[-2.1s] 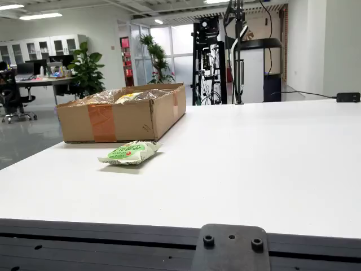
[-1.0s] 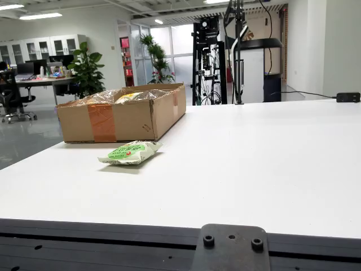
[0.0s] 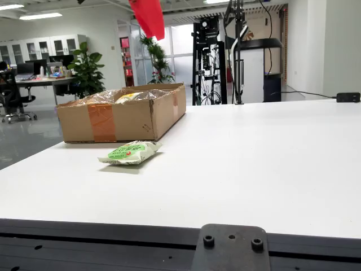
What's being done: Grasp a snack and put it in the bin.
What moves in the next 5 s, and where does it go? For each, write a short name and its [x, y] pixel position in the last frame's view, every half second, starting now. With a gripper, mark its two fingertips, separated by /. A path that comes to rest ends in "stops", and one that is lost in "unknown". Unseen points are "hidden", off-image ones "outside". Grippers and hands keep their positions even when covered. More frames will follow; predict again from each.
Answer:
red-fingered robot gripper: [151, 37]/[161, 39] [144, 56]/[158, 59] [129, 77]/[145, 79] [114, 99]/[131, 99] [118, 112]/[137, 115] [124, 120]/[140, 126] [121, 122]/[136, 129] [132, 132]/[149, 138] [135, 141]/[153, 147] [126, 140]/[144, 146] [120, 143]/[139, 148]

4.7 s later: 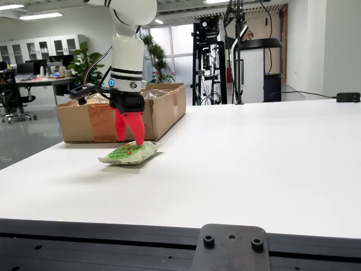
green and white snack packet: [130, 153] [131, 154] [138, 151] [139, 147] [129, 108] [118, 54] [125, 46] [129, 47] [126, 72] hidden hidden
red-fingered robot gripper: [121, 140]/[139, 145] [119, 146]/[138, 151] [137, 156]/[157, 165] [144, 154]/[156, 161] [135, 112]/[142, 118] [125, 60]/[131, 64] [131, 54]/[135, 57] [135, 48]/[134, 52] [131, 40]/[122, 54] [138, 37]/[129, 48] [163, 18]/[156, 25]

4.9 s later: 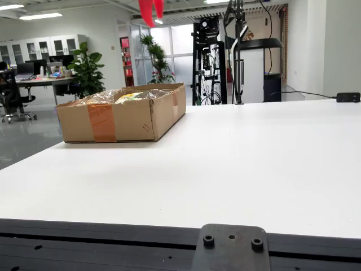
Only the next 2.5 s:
red-fingered robot gripper: [160, 18]/[152, 27] [175, 17]/[170, 21] [188, 15]/[184, 16] outside outside outside

